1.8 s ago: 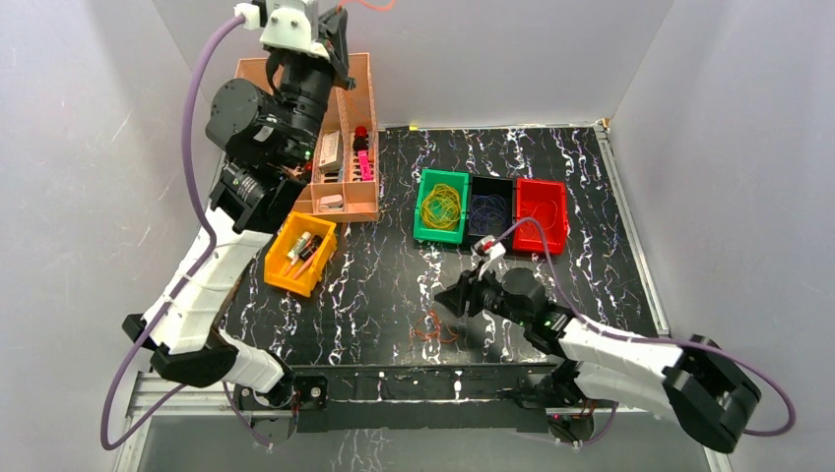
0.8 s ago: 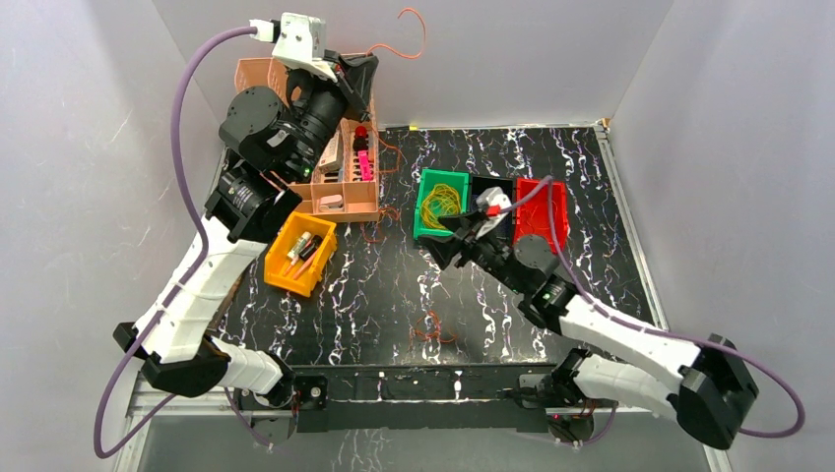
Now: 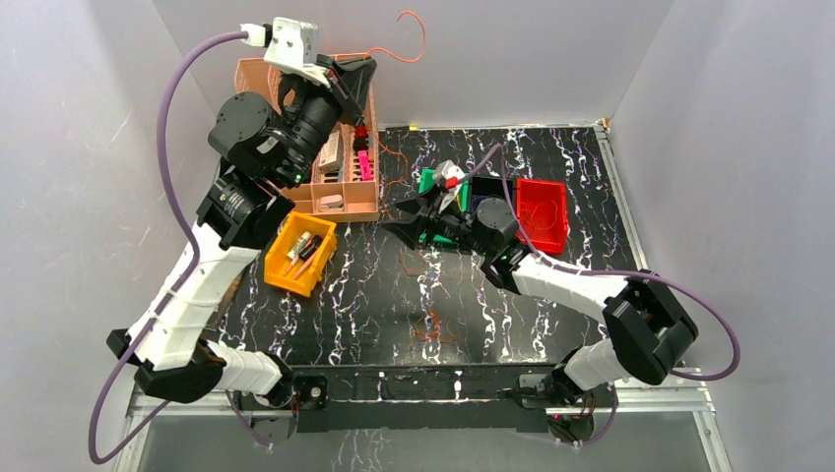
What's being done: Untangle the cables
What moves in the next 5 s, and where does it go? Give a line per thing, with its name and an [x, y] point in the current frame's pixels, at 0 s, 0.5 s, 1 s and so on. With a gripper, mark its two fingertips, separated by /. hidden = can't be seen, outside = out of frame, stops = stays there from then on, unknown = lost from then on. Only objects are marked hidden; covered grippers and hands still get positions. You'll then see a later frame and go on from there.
long orange cable: [395, 150] [395, 146] [397, 151] [395, 166] [410, 186] [430, 206] [450, 216] [467, 219] [487, 217] [505, 212] [527, 184]
robot's left gripper: [372, 58]/[375, 59] [382, 70]/[385, 71] [385, 75]/[387, 76] [351, 96]/[353, 97] [357, 170]/[359, 170] [389, 193]/[391, 194] [403, 202]/[405, 202] [414, 205]/[416, 205] [422, 211]/[433, 214] [410, 211]/[426, 215] [399, 218]/[420, 222]
robot's right gripper: [382, 221]/[394, 203] [384, 223]/[390, 206] [371, 216]/[374, 204] [393, 196]/[393, 196] [436, 166]/[436, 166] [467, 180]/[467, 180] [486, 190]/[486, 190] [487, 191]/[487, 191] [512, 154]/[512, 154] [533, 154]/[533, 154] [557, 127]/[557, 127]

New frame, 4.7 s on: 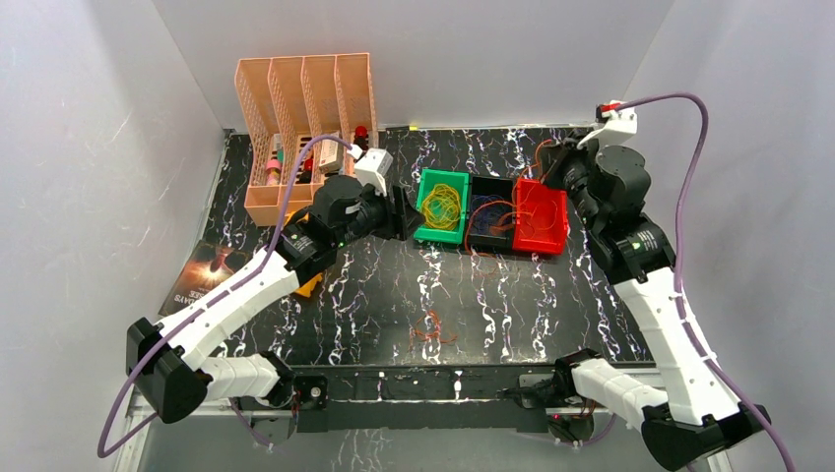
long orange cable: [510, 209] [540, 175] [576, 159] [562, 166] [552, 182] [535, 184] [540, 198] [541, 202] [543, 206] [544, 210] [542, 214]
robot's left gripper: [405, 212]/[424, 217] [396, 221]/[417, 225] [394, 226]/[416, 231] [392, 230]/[415, 235] [392, 232]/[415, 236] [392, 232]/[415, 236] [392, 233]/[415, 237] [392, 235]/[415, 239] [392, 236]/[415, 240] stops
robot's right gripper: [543, 148]/[543, 148] [576, 118]/[576, 118] [622, 106]/[622, 106] [605, 120]/[605, 120] [579, 135]/[579, 135] [552, 137]/[552, 137] [589, 160]/[589, 160] [631, 170]/[631, 170] [605, 174]/[605, 174] [570, 175]/[570, 175] [547, 189]/[547, 189]

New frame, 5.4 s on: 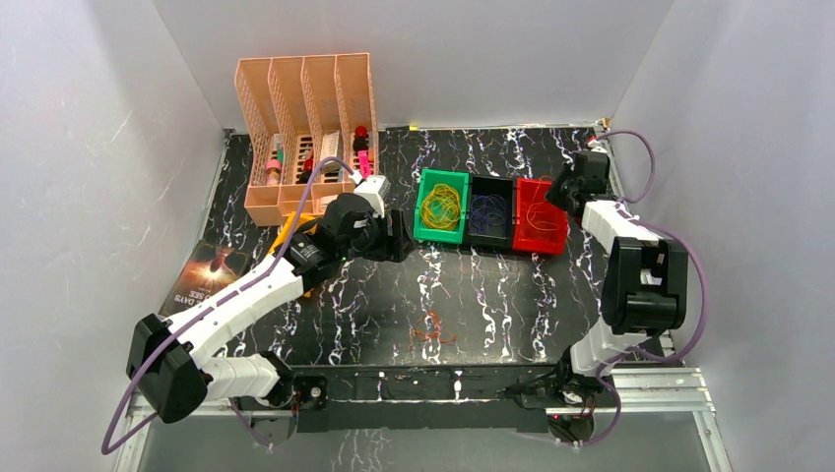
robot's right gripper: [547, 194]/[547, 194] [542, 206]/[542, 206] [535, 212]/[535, 212] [533, 211]/[535, 212] [534, 196]/[543, 199] [539, 187]/[550, 191] [540, 187]/[553, 192] [538, 217]/[545, 221] [531, 232]/[535, 234] [529, 239]/[533, 240] [527, 242]/[531, 244]

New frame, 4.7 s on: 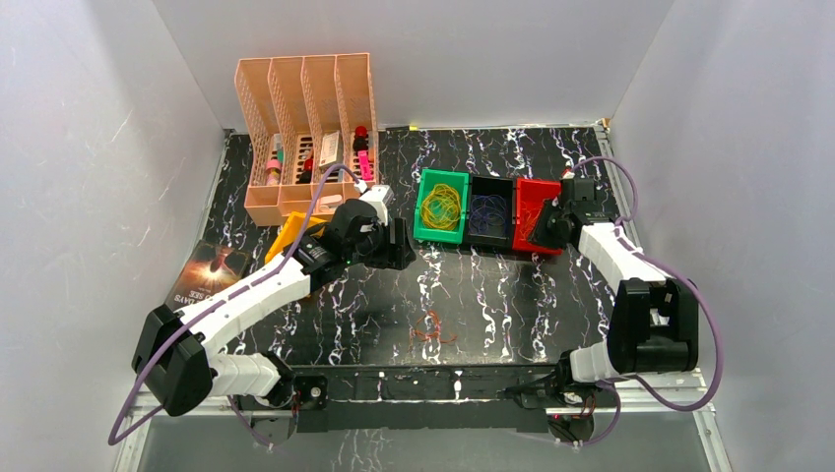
robot's right gripper: [528, 239]/[532, 241] [527, 241]/[531, 243] [523, 238]/[529, 240] [520, 242]/[526, 244] [521, 247]/[524, 248] [525, 242]/[525, 242] [529, 209]/[529, 209] [529, 214]/[529, 214] [529, 214]/[529, 214] [528, 213]/[528, 213] [529, 200]/[535, 202]

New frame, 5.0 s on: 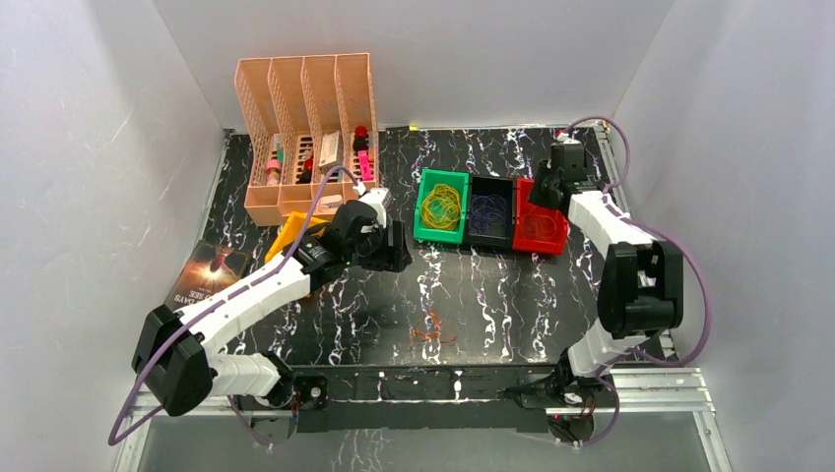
short red-orange cable: [432, 330] [432, 330] [432, 330] [432, 330] [432, 330] [432, 330] [431, 328] [429, 311] [428, 287] [426, 268] [420, 263]
robot's left gripper: [386, 256]/[410, 259] [386, 249]/[411, 253] [380, 248]/[406, 250] [379, 249]/[404, 250] [381, 251]/[406, 253] [382, 253]/[407, 255] [382, 254]/[407, 255] [386, 257]/[412, 262] [381, 250]/[405, 262] [389, 247]/[409, 270] [410, 247]/[424, 276]
robot's right gripper: [530, 197]/[536, 199] [521, 196]/[528, 199] [482, 243]/[490, 245] [454, 305]/[467, 302] [447, 327]/[461, 318] [448, 339]/[458, 330] [450, 331]/[451, 330] [446, 299]/[446, 299] [442, 269]/[442, 269] [431, 258]/[431, 258] [423, 260]/[423, 260]

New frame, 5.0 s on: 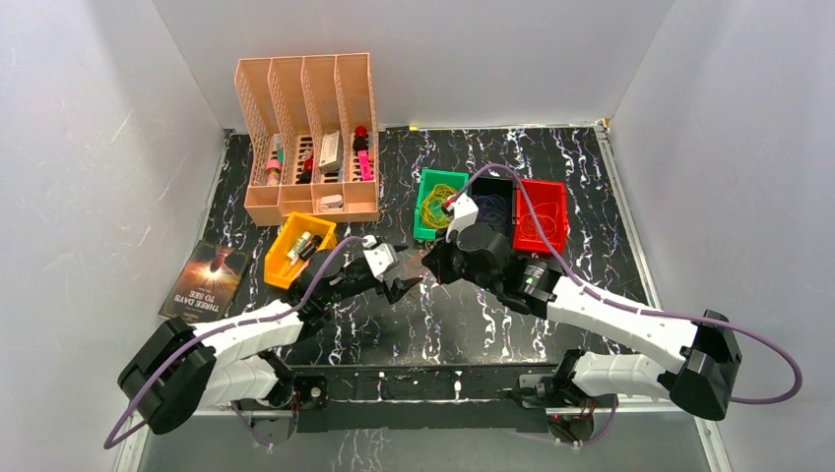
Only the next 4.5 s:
short red-orange cable: [420, 263] [425, 259] [431, 259] [431, 254] [442, 252] [464, 243] [480, 219] [475, 219] [496, 209] [514, 200]
robot's left gripper: [409, 247]/[423, 277] [426, 246]/[431, 258] [424, 258]/[427, 265] [420, 265]/[424, 272] [414, 277]/[418, 284] [405, 284]/[409, 290] [396, 283]/[403, 292] [383, 266]/[402, 277] [375, 263]/[402, 274] [371, 263]/[402, 275]
robot's right gripper: [423, 259]/[423, 259] [424, 254]/[424, 254] [420, 252]/[420, 252] [420, 241]/[420, 241] [427, 233]/[427, 233] [450, 219]/[450, 219] [476, 200]/[476, 200] [474, 197]/[474, 197] [516, 172]/[516, 172] [539, 142]/[539, 142]

